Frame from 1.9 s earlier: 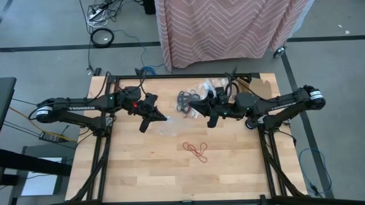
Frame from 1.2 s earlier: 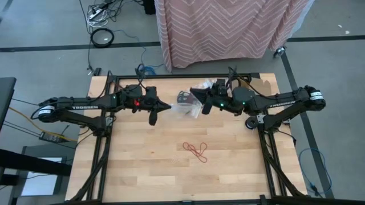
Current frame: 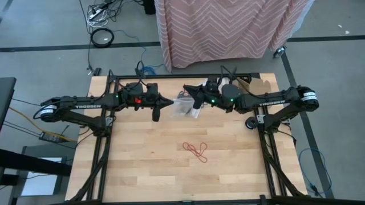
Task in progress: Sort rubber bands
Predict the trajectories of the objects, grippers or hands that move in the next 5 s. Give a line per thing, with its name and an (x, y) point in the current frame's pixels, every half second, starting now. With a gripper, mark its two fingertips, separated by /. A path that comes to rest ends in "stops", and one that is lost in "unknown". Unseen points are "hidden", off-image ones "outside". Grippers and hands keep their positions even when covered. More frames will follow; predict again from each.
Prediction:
clear plastic zip bag: (182, 108) (182, 108) (182, 108) (182, 108) (182, 108) (182, 108) (181, 109) (181, 110) (181, 110) (182, 105) (186, 100)
red rubber band: (185, 93) (185, 93) (184, 93) (185, 93) (185, 94) (185, 97) (185, 102) (184, 103) (184, 96) (187, 87) (189, 81)
robot's left gripper: (174, 102)/(174, 102) (173, 103)/(173, 103) (173, 103)/(173, 103) (174, 102)/(174, 102) (174, 102)/(174, 102) (174, 100)/(174, 100) (173, 103)/(173, 103) (173, 104)/(173, 104) (173, 104)/(173, 104) (172, 98)/(172, 98) (175, 95)/(175, 95)
robot's right gripper: (184, 86)/(184, 86) (184, 80)/(184, 80) (183, 84)/(183, 84) (184, 85)/(184, 85) (185, 82)/(185, 82) (186, 94)/(186, 94) (188, 103)/(188, 103) (183, 98)/(183, 98) (184, 89)/(184, 89) (186, 78)/(186, 78) (190, 68)/(190, 68)

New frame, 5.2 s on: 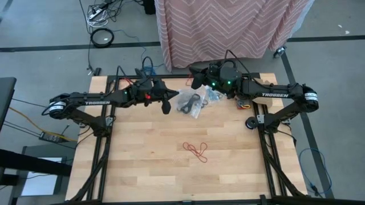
clear plastic zip bag: (188, 99) (189, 99) (189, 98) (190, 95) (189, 96) (188, 100) (186, 101) (181, 113) (176, 124) (173, 127) (172, 125)
red rubber band: (189, 79) (189, 79) (189, 79) (189, 79) (189, 82) (191, 87) (193, 91) (187, 102) (182, 113) (181, 121) (184, 124)
robot's left gripper: (178, 93)/(178, 93) (181, 91)/(181, 91) (182, 90)/(182, 90) (184, 86)/(184, 86) (182, 88)/(182, 88) (183, 91)/(183, 91) (183, 93)/(183, 93) (184, 97)/(184, 97) (179, 110)/(179, 110) (177, 115)/(177, 115) (175, 120)/(175, 120)
robot's right gripper: (190, 68)/(190, 68) (189, 66)/(189, 66) (189, 66)/(189, 66) (190, 68)/(190, 68) (189, 79)/(189, 79) (193, 87)/(193, 87) (194, 91)/(194, 91) (191, 99)/(191, 99) (177, 117)/(178, 113) (178, 123)/(179, 119) (177, 122)/(177, 119)

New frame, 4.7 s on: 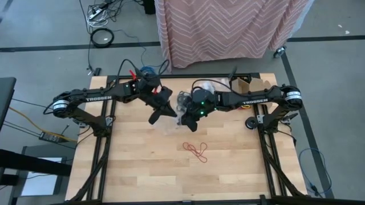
clear plastic zip bag: (172, 125) (172, 125) (174, 123) (180, 119) (182, 119) (181, 121) (180, 122) stops
red rubber band: (182, 124) (185, 124) (185, 125) (191, 125) (195, 126) (197, 124) (196, 124) (194, 124) (193, 124) (192, 124) (194, 120)
robot's right gripper: (178, 123)/(179, 120) (182, 124)/(184, 121) (181, 126)/(182, 124) (196, 115)/(197, 113) (202, 126)/(203, 124) (198, 131)/(200, 130) (200, 131)/(202, 130) (202, 130)/(203, 128) (199, 127)/(200, 125) (194, 123)/(194, 123) (192, 114)/(192, 114)

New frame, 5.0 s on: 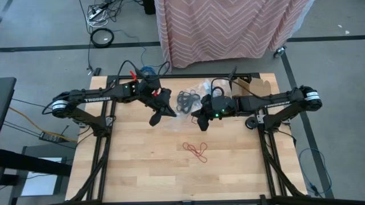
clear plastic zip bag: (178, 122) (177, 125) (176, 127) (175, 129) (173, 131) (174, 132) (176, 134) (177, 132) (179, 130) (178, 130) (167, 136)
red rubber band: (194, 120) (187, 124) (180, 128) (173, 132) (168, 133) (170, 133) (172, 136) (174, 136) (177, 135) (176, 135) (164, 139)
robot's left gripper: (176, 116)/(176, 116) (177, 115)/(177, 115) (179, 116)/(179, 116) (178, 116)/(178, 116) (178, 125)/(178, 125) (181, 130)/(181, 130) (183, 133)/(183, 133) (184, 134)/(184, 134) (178, 127)/(178, 127) (177, 121)/(177, 121) (163, 128)/(163, 128)
robot's right gripper: (192, 114)/(192, 114) (190, 115)/(190, 115) (183, 121)/(183, 120) (182, 126)/(183, 123) (178, 126)/(178, 123) (178, 127)/(178, 124) (178, 127)/(178, 125) (179, 128)/(179, 125) (181, 124)/(182, 121) (192, 126)/(192, 122) (193, 140)/(194, 137)

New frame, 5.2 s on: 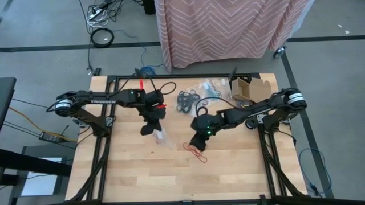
clear plastic zip bag: (163, 138) (163, 138) (165, 138) (174, 134) (182, 130) (185, 123) (187, 115) (188, 108) stops
red rubber band: (160, 141) (160, 141) (162, 140) (170, 137) (178, 134) (181, 127) (182, 120) (184, 113) stops
red rubber band: (195, 153) (195, 153) (195, 153) (191, 134) (187, 116) (188, 106) (190, 97) (191, 89) (191, 93) (191, 99) (191, 106)
robot's left gripper: (161, 130)/(161, 130) (161, 131)/(161, 131) (162, 131)/(162, 131) (167, 128)/(167, 128) (174, 123)/(174, 123) (181, 110)/(181, 110) (180, 103)/(180, 103) (182, 101)/(182, 101) stops
robot's right gripper: (190, 143)/(192, 140) (192, 148)/(193, 145) (192, 151)/(193, 150) (190, 139)/(190, 139) (188, 112)/(188, 112) (187, 96)/(187, 96) (189, 84)/(189, 84) (192, 87)/(192, 87) (194, 94)/(194, 94) (194, 100)/(194, 100) (194, 103)/(194, 103)

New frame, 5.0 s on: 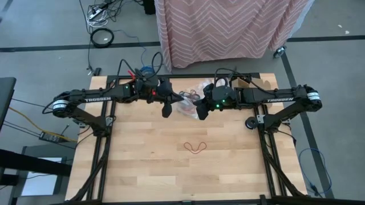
clear plastic zip bag: (188, 106) (188, 107) (188, 107) (188, 107) (188, 109) (183, 114) (174, 105) (170, 103) (168, 103) (167, 104) (170, 111)
red rubber band: (185, 112) (185, 112) (185, 113) (185, 113) (184, 114) (178, 117) (173, 108) (170, 106) (168, 107) (166, 108) (167, 115)
red rubber band: (191, 106) (191, 108) (190, 110) (190, 111) (188, 113) (181, 116) (174, 108) (171, 107) (169, 107) (167, 109) (168, 116)
red rubber band: (195, 148) (195, 148) (195, 148) (195, 148) (195, 148) (195, 148) (195, 148) (196, 147) (197, 146) (200, 139) (205, 113)
robot's left gripper: (184, 98)/(184, 98) (184, 99)/(184, 99) (184, 99)/(184, 99) (184, 99)/(184, 99) (184, 100)/(184, 100) (176, 107)/(176, 107) (164, 98)/(164, 98) (149, 93)/(149, 93) (150, 95)/(150, 95) (150, 95)/(150, 95) (156, 104)/(156, 104)
robot's right gripper: (194, 103)/(194, 103) (194, 104)/(194, 104) (194, 104)/(194, 104) (194, 105)/(194, 105) (194, 107)/(194, 107) (195, 113)/(196, 110) (195, 135)/(197, 132) (191, 145)/(192, 143) (192, 148)/(192, 147) (195, 130)/(195, 130) (203, 101)/(203, 101)

